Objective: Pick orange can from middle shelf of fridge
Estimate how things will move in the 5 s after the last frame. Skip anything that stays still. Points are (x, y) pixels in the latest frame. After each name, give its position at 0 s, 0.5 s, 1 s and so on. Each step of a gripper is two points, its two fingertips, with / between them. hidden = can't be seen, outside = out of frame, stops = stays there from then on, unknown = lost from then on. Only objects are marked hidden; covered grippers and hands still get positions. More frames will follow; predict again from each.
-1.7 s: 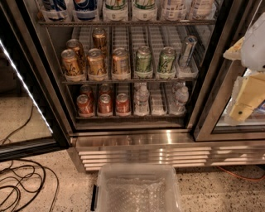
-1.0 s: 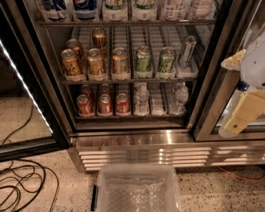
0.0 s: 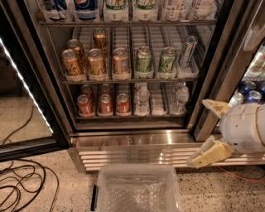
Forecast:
robot gripper: (203, 102)/(188, 164) (192, 106)/(173, 163) (181, 108)/(156, 161) (173, 109)/(145, 159) (167, 109)/(138, 158) (163, 111)/(131, 158) (159, 115)/(122, 159) (152, 116)/(112, 159) (143, 111)/(102, 153) (142, 107)/(101, 143) (138, 105)/(106, 129)

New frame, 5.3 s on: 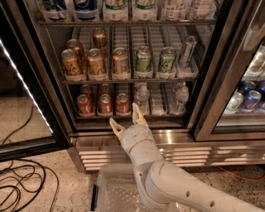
robot gripper: (134, 104)/(111, 119) (136, 95)/(113, 109) (136, 86)/(113, 100) (136, 80)/(113, 93) (137, 76)/(113, 88) (134, 76)/(114, 87) (132, 76)/(111, 86) (131, 74)/(109, 84) (131, 71)/(107, 81) (131, 68)/(105, 78) (129, 65)/(104, 77)

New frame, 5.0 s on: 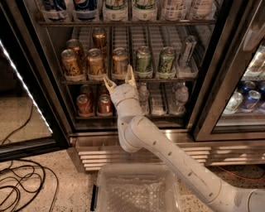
orange can: (120, 63) (120, 63) (120, 63) (120, 63) (120, 63) (120, 63) (120, 61) (121, 60) (122, 57) (123, 54) (122, 53)
robot gripper: (129, 65)/(104, 77) (129, 63)/(104, 71) (130, 62)/(105, 69) (131, 58)/(106, 64) (132, 55)/(107, 60) (131, 54)/(108, 58) (130, 53)/(109, 58) (131, 53)/(110, 57) (132, 49)/(111, 55) (133, 45)/(111, 52) (132, 44)/(109, 52)

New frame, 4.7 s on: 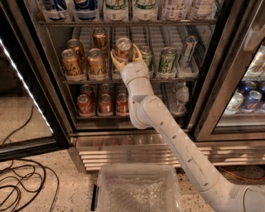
orange can: (124, 53) (121, 53) (120, 65) (131, 78) (136, 84) (138, 88) (140, 92) (136, 99) (133, 112) (130, 123) (125, 128)
robot gripper: (133, 44)/(111, 51) (131, 44)/(108, 52) (130, 56)/(106, 66) (138, 67)/(117, 79) (141, 72)/(122, 87) (142, 76)/(124, 92) (142, 79)/(126, 98) (137, 84)/(124, 108) (130, 97)/(122, 124) (124, 109)/(119, 137) (116, 114)/(114, 145)

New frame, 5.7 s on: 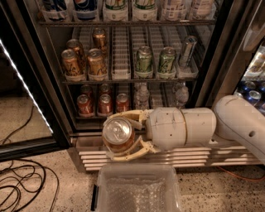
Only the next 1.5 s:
robot gripper: (106, 121)/(108, 155) (105, 120)/(110, 158) (105, 120)/(111, 161) (104, 120)/(112, 163)

